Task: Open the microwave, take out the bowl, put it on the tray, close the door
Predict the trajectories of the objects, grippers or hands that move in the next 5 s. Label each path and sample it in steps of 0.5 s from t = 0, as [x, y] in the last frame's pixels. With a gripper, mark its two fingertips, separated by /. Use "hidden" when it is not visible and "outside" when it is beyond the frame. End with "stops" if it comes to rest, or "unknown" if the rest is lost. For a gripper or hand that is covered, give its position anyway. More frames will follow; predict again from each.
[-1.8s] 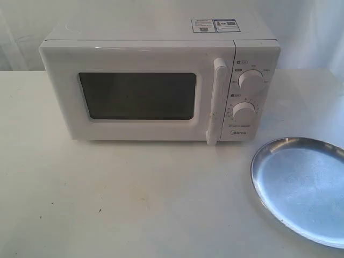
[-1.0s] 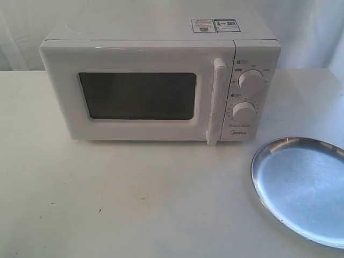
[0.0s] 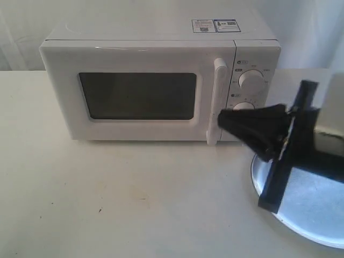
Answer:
white microwave door: [142, 91] [142, 91] [142, 91] [141, 97] [140, 101] [140, 102] [140, 105] [139, 108] [116, 123] [35, 157] [34, 157]
black robot gripper: [219, 121]/[220, 113] [210, 122]/[220, 110] [200, 122]/[219, 106] [192, 127]/[203, 115] [186, 131]/[190, 121] [199, 137]/[203, 126] [221, 143]/[225, 131] [228, 126]/[229, 121] [200, 105]/[201, 99] [166, 109]/[169, 100] [136, 109]/[148, 96]

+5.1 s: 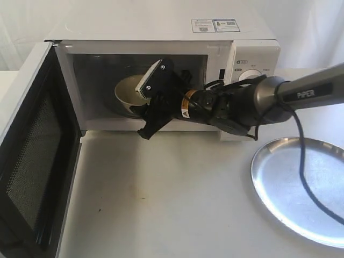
white microwave door: [33, 157] [33, 157] [33, 157] [33, 157] [33, 157] [33, 157] [33, 157] [33, 157] [34, 157] [38, 159] [109, 125]
cream bowl: [141, 95] [118, 120] [95, 145] [192, 145] [290, 145] [292, 154] [283, 159] [283, 160] [283, 161] hidden [283, 161]
black robot gripper: [130, 109]/[144, 95] [108, 143]/[118, 130] [85, 177]/[91, 164] [180, 174]/[185, 162] [274, 171]/[280, 161] [275, 174]/[281, 166] [237, 171]/[251, 155] [112, 136]/[121, 122] [2, 124]/[6, 108] [11, 140]/[16, 126] [77, 89]/[83, 82]

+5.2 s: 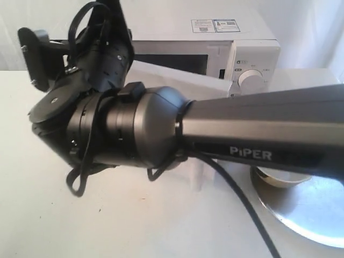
white microwave door: [138, 111] [141, 94] stops
black robot gripper: [103, 69]/[110, 64] [173, 56]/[180, 53] [172, 54]/[179, 51] [172, 49]/[179, 46] [167, 44]/[173, 39] [210, 106]/[214, 99] [254, 134]/[257, 128] outside outside outside outside

